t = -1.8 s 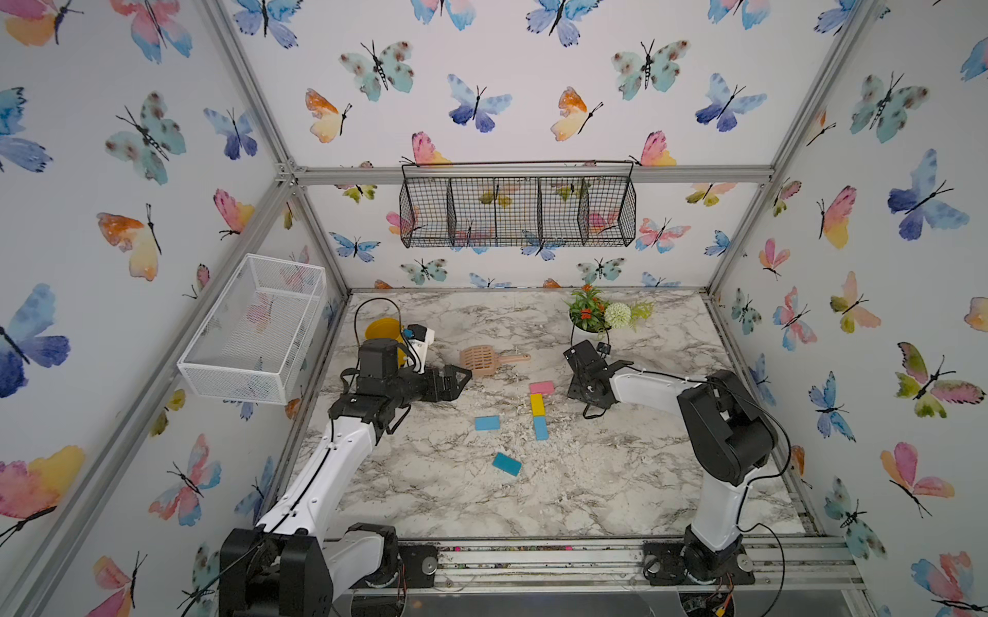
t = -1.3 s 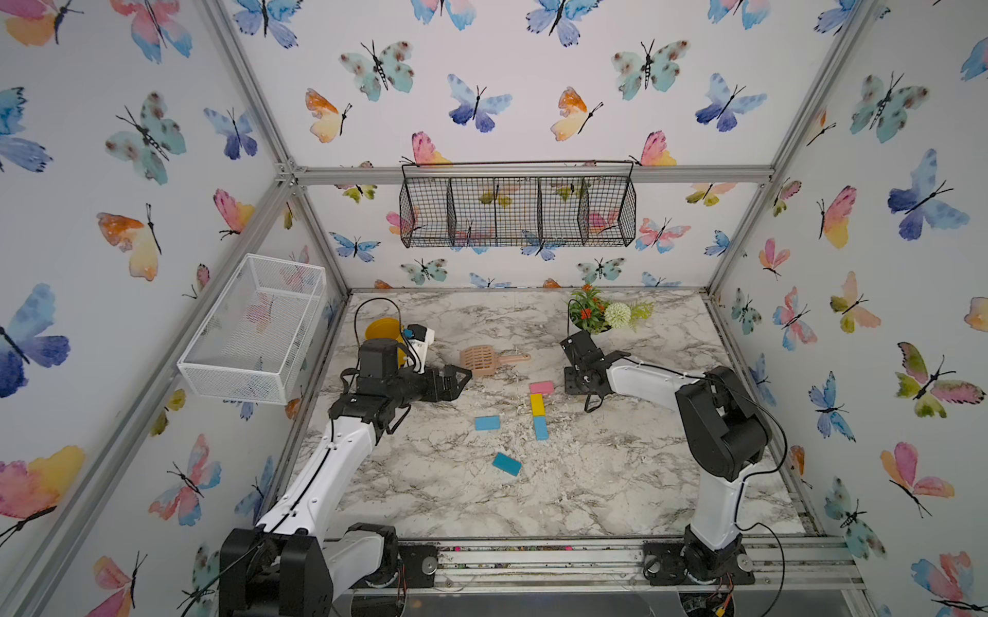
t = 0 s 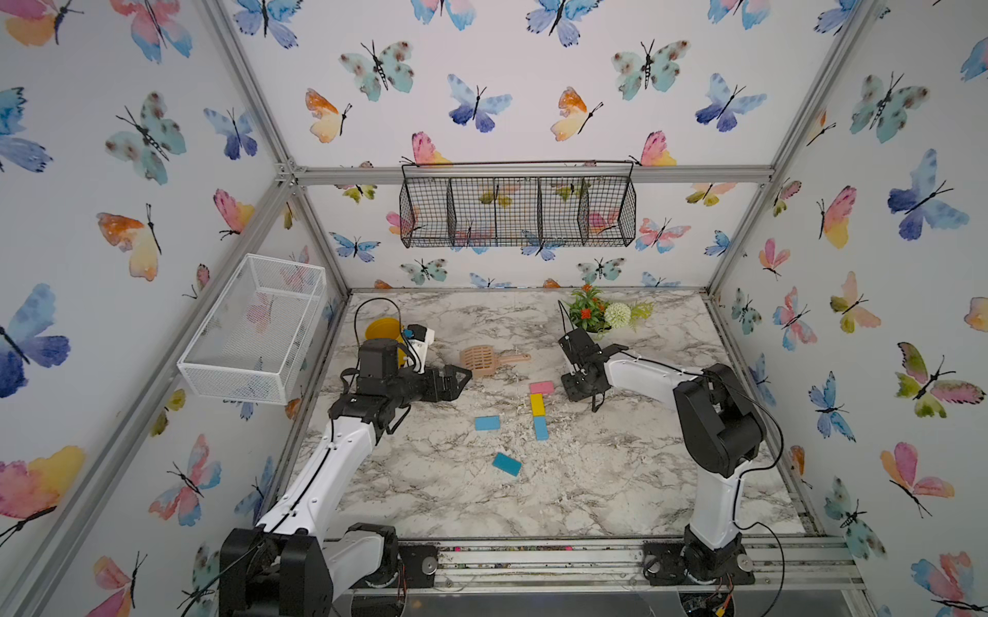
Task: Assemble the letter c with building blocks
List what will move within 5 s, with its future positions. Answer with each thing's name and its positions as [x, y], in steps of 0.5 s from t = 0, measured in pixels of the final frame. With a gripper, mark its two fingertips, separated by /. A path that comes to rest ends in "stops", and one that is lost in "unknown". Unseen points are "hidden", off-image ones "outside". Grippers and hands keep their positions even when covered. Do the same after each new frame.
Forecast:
plain wooden block: hidden hidden [577, 420] [563, 433] [554, 442] [550, 445] stops
right gripper: [573, 400]/[567, 387] [580, 409]/[573, 398] [570, 430]/[571, 416] [560, 441]/[562, 427] [552, 449]/[555, 435] [548, 452]/[552, 438] [548, 452]/[551, 438] [547, 454]/[551, 439] [548, 454]/[552, 439] [552, 453]/[552, 442] [556, 453]/[553, 445]

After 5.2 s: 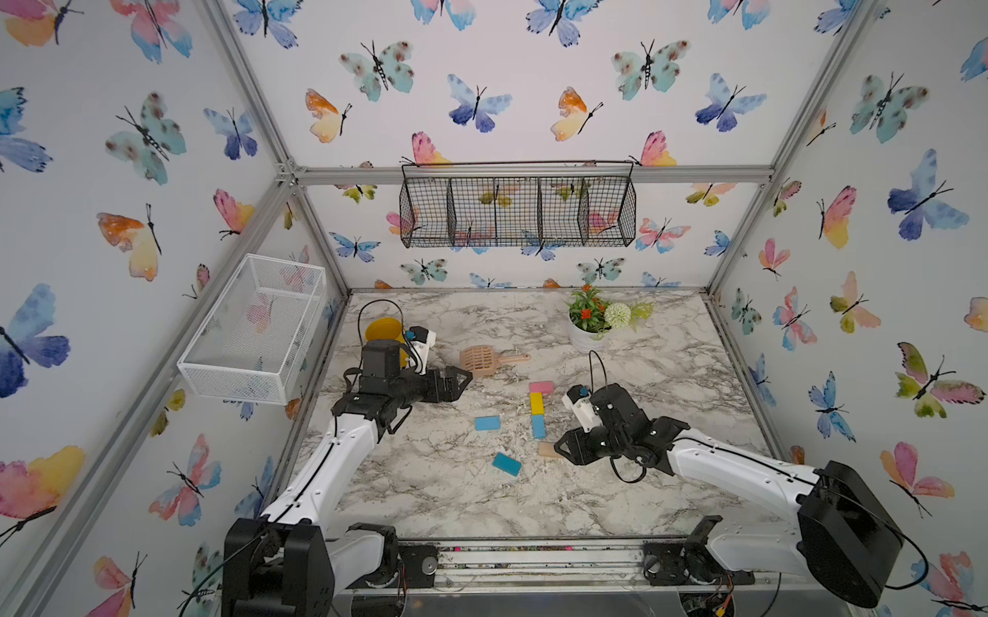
right gripper: [557, 452]/[554, 446] [559, 455]/[556, 449] [563, 461]/[562, 457] [559, 457]/[558, 452] [556, 455]/[555, 450] [553, 452]/[551, 447] [553, 450]/[551, 446] [543, 452]/[540, 447] [534, 461]/[533, 457] stops

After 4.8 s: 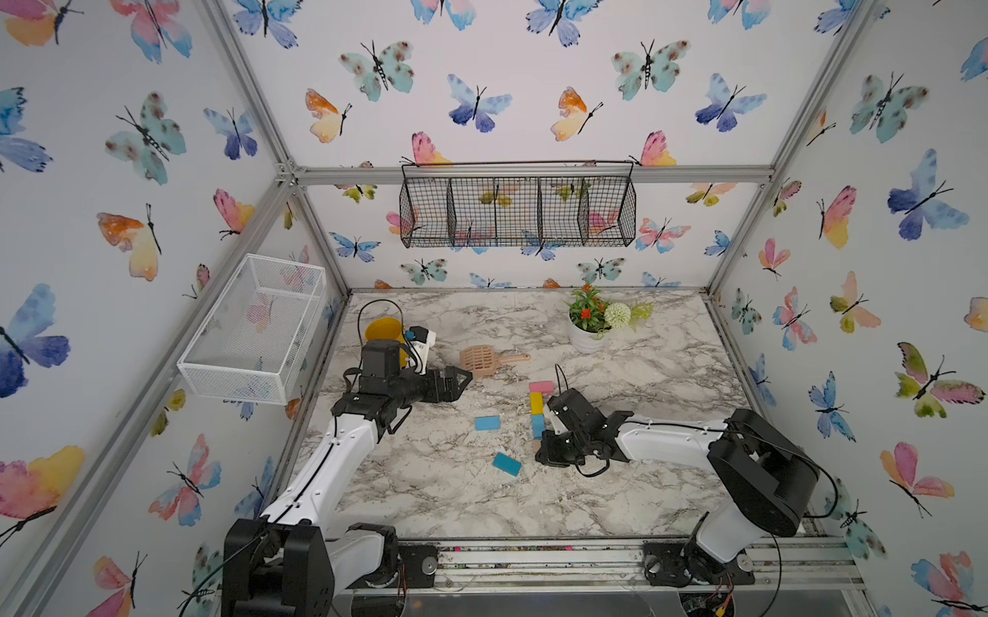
left gripper: [472, 378]/[472, 373] [472, 378]/[472, 373] [472, 378]/[472, 373] [472, 378]/[472, 373] [472, 378]/[472, 373] [472, 387]/[473, 383] [474, 403]/[475, 399] stops

